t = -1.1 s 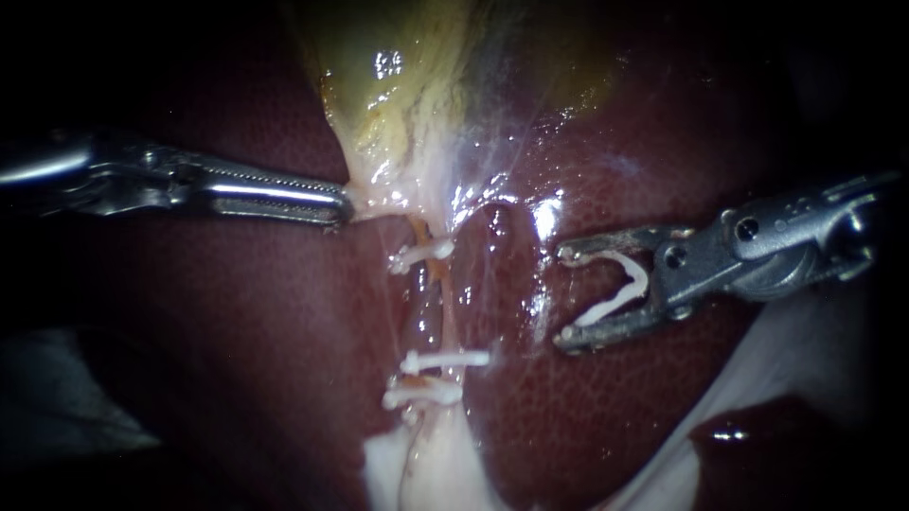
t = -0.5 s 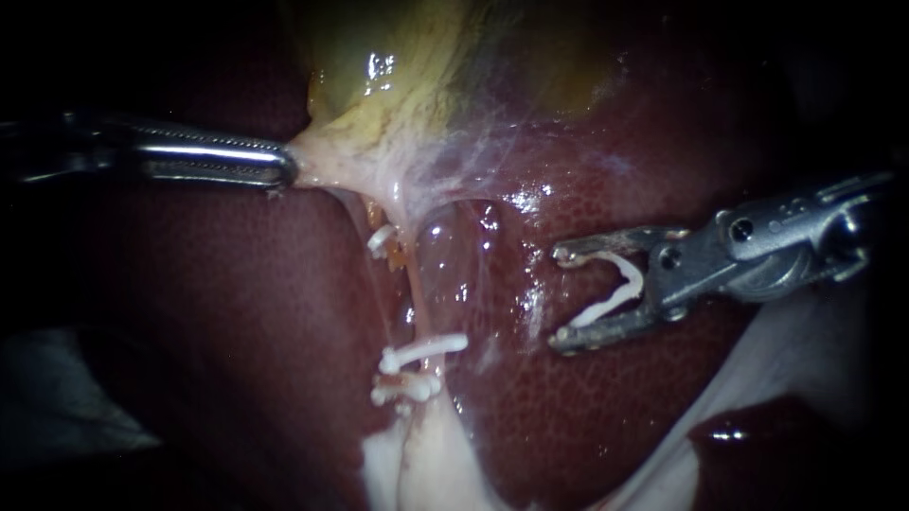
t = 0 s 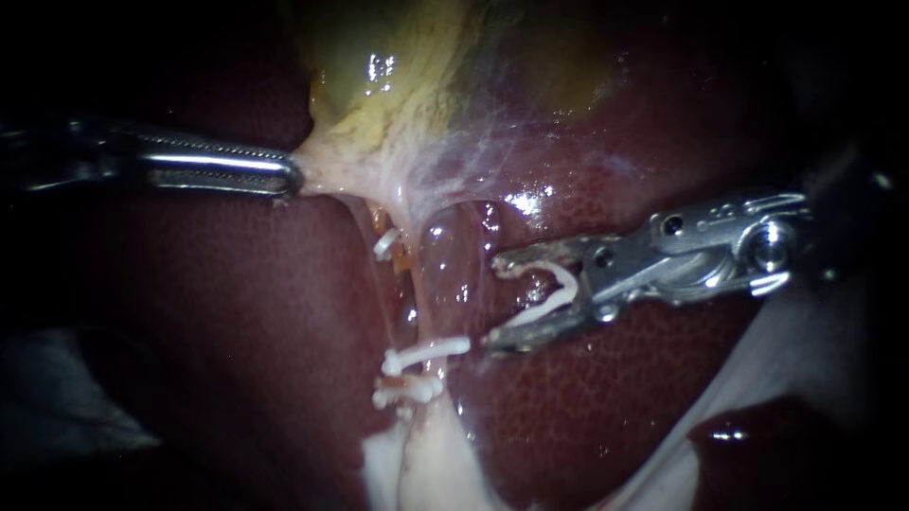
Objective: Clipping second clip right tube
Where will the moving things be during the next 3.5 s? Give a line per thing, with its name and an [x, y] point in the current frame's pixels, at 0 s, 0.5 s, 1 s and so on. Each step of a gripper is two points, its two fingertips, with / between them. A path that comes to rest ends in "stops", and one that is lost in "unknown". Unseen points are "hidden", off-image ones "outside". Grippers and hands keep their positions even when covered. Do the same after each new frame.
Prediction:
white surgical clip: [544, 295] [486, 319] [452, 331] [434, 337] [429, 334] [413, 348] [415, 355] [415, 361]
right gripper: [496, 265]/[484, 345] [443, 294]/[426, 364] [413, 309]/[391, 375] [399, 315]/[371, 379] [387, 315]/[374, 374] [364, 334]/[363, 389] [360, 346]/[367, 401] [360, 364]/[366, 395]

